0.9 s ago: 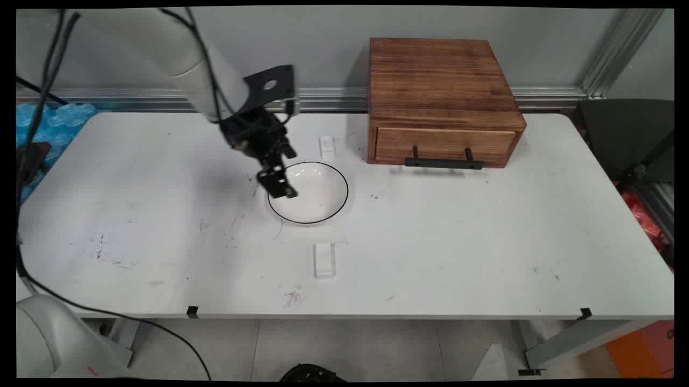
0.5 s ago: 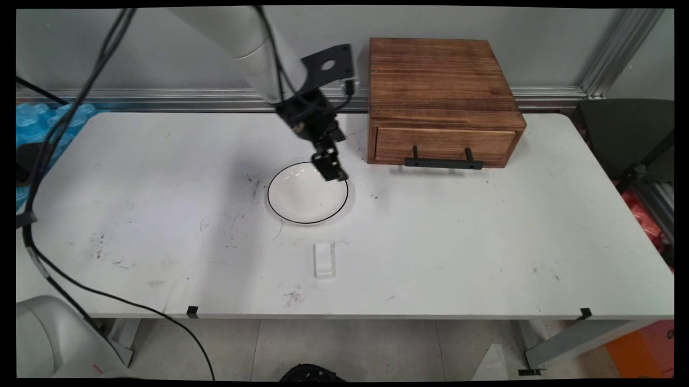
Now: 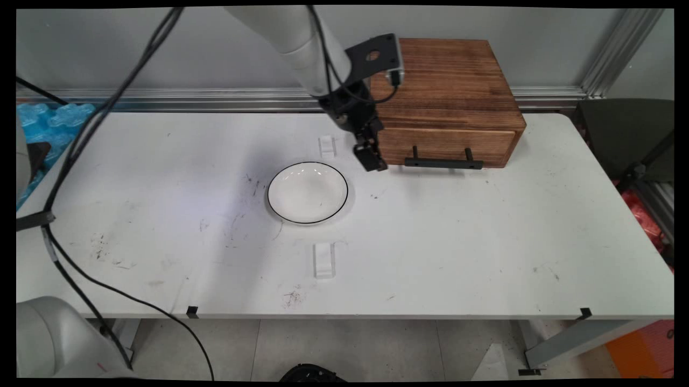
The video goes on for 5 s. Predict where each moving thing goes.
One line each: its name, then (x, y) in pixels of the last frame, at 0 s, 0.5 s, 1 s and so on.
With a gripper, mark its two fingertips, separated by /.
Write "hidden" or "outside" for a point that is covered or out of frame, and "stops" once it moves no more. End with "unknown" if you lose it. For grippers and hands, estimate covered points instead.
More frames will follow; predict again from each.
wooden drawer with black handle: (437, 110) (437, 110) (437, 110) (437, 110) (437, 110) (437, 110) (437, 110) (437, 110) (437, 113) (439, 118) (441, 126)
black robot gripper: (379, 169)/(377, 129) (408, 168)/(404, 128) (424, 167)/(421, 128) (433, 168)/(430, 130) (437, 174)/(433, 134) (439, 182)/(434, 142) (440, 191)/(435, 151) (440, 196)/(434, 156) (440, 202)/(434, 162) (441, 210)/(436, 169) (444, 222)/(437, 180)

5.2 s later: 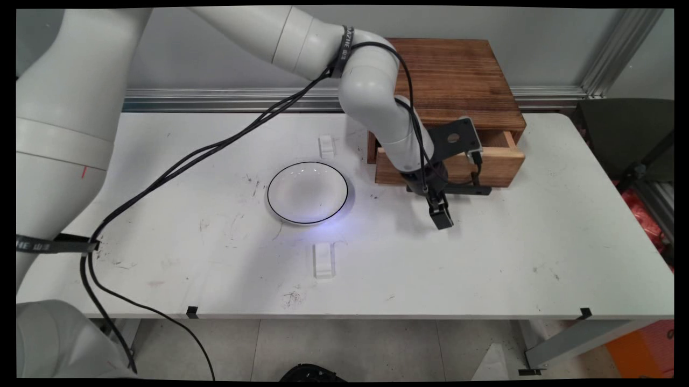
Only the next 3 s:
wooden drawer with black handle: (441, 129) (444, 139) (447, 152) (449, 164) (451, 174) (453, 182) (455, 191)
black robot gripper: (445, 227)/(438, 184) (447, 242)/(441, 197) (450, 260)/(444, 213) (454, 279)/(446, 230) (457, 294)/(449, 243) (460, 308)/(451, 254) (463, 322)/(453, 266)

